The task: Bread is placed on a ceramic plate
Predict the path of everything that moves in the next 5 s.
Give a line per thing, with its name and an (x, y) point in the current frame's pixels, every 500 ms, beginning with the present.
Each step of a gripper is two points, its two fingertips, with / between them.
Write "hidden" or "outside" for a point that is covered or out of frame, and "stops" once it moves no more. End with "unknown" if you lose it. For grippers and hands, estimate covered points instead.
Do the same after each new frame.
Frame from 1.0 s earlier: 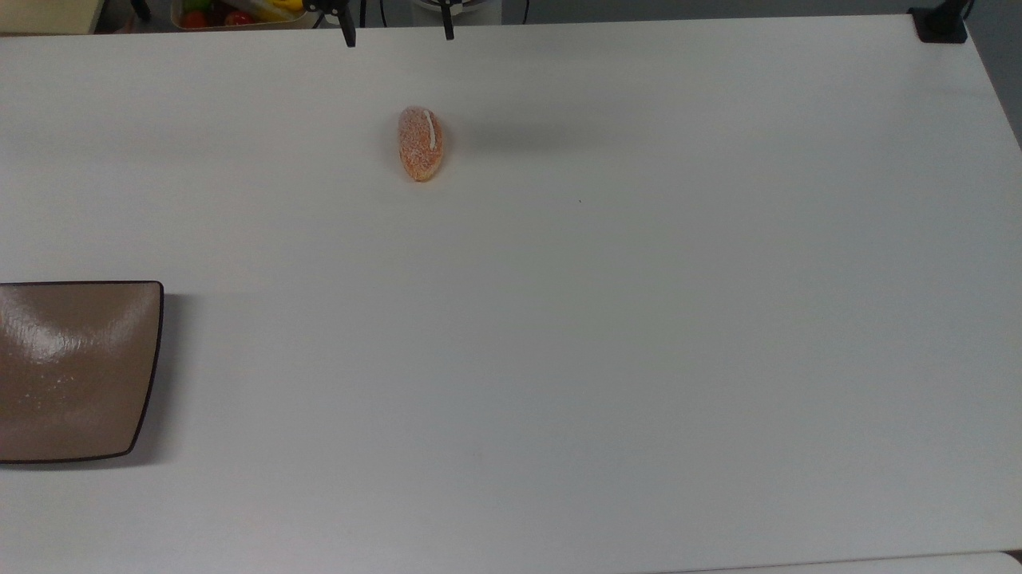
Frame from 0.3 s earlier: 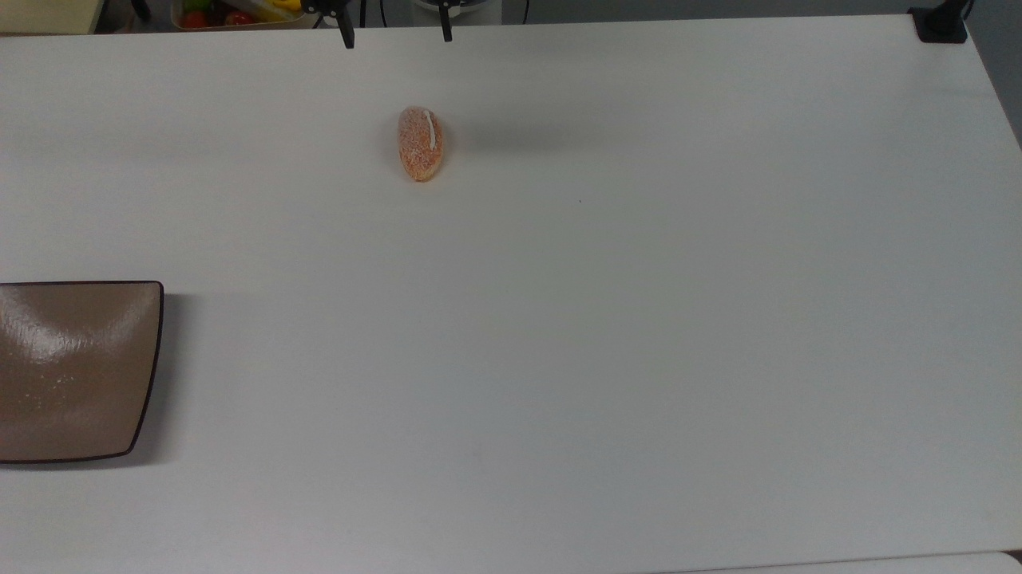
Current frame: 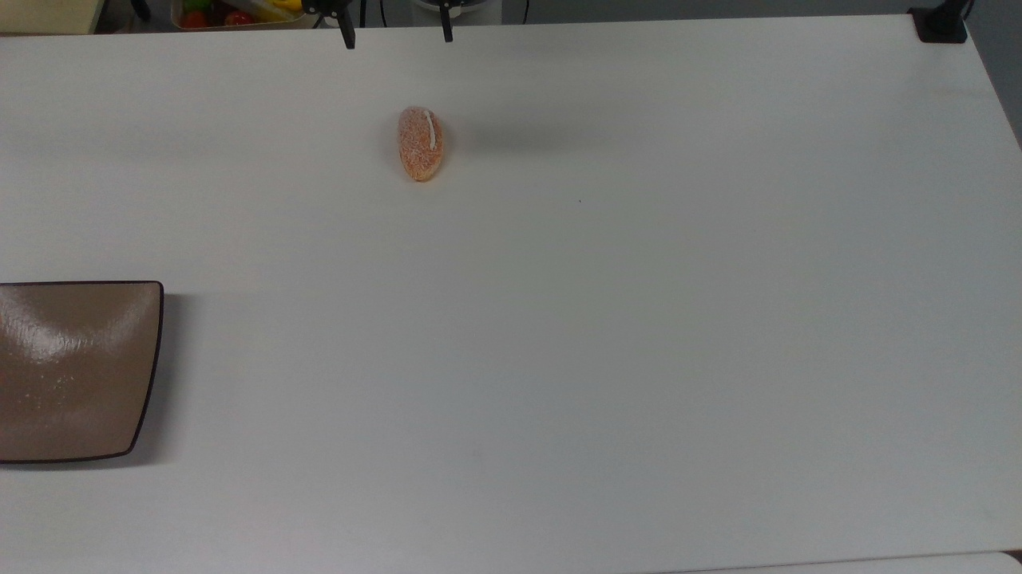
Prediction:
oval bread roll: (420, 143) (420, 143) (420, 143) (420, 143) (420, 143) (420, 143) (420, 144) (418, 145) (413, 145) (391, 130) (325, 93)
black two-finger gripper: (351, 48)/(449, 41) (360, 58)/(455, 52) (397, 60)/(485, 47) (410, 63)/(488, 50) (401, 97)/(473, 87) (391, 126)/(461, 118) (384, 144)/(452, 136) (395, 148)/(440, 143) (398, 149)/(426, 146) (376, 133)/(403, 130) (309, 97)/(340, 93)

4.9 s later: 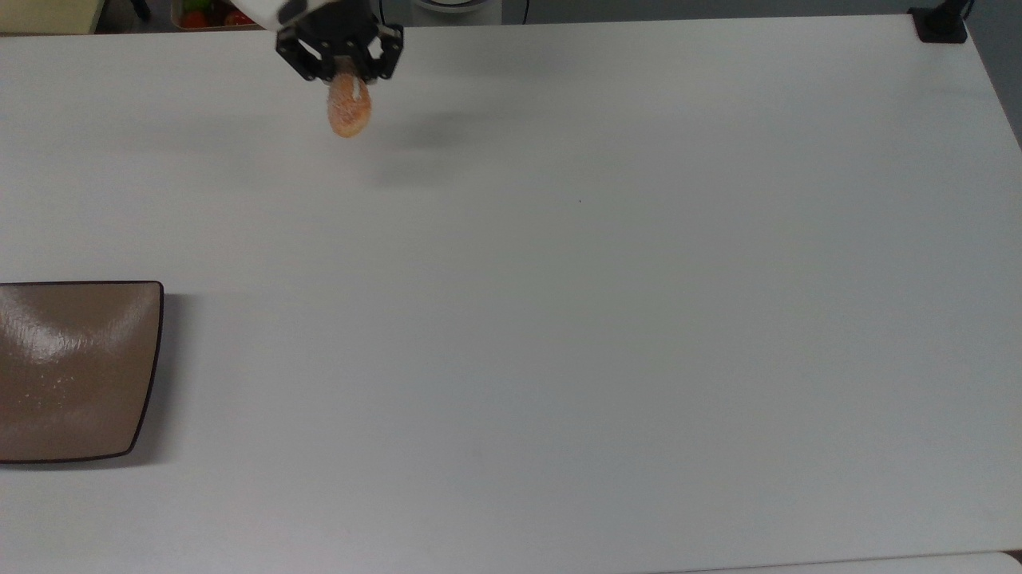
oval bread roll: (348, 97) (251, 89) (165, 165) (99, 269) (67, 337) (59, 354) (72, 370) stops
black two-finger gripper: (332, 100)/(363, 97) (233, 95)/(267, 87) (147, 175)/(181, 162) (80, 279)/(118, 270) (46, 344)/(88, 340) (30, 363)/(89, 362) (6, 361)/(103, 360) (0, 313)/(68, 310) (0, 183)/(93, 169) outside outside

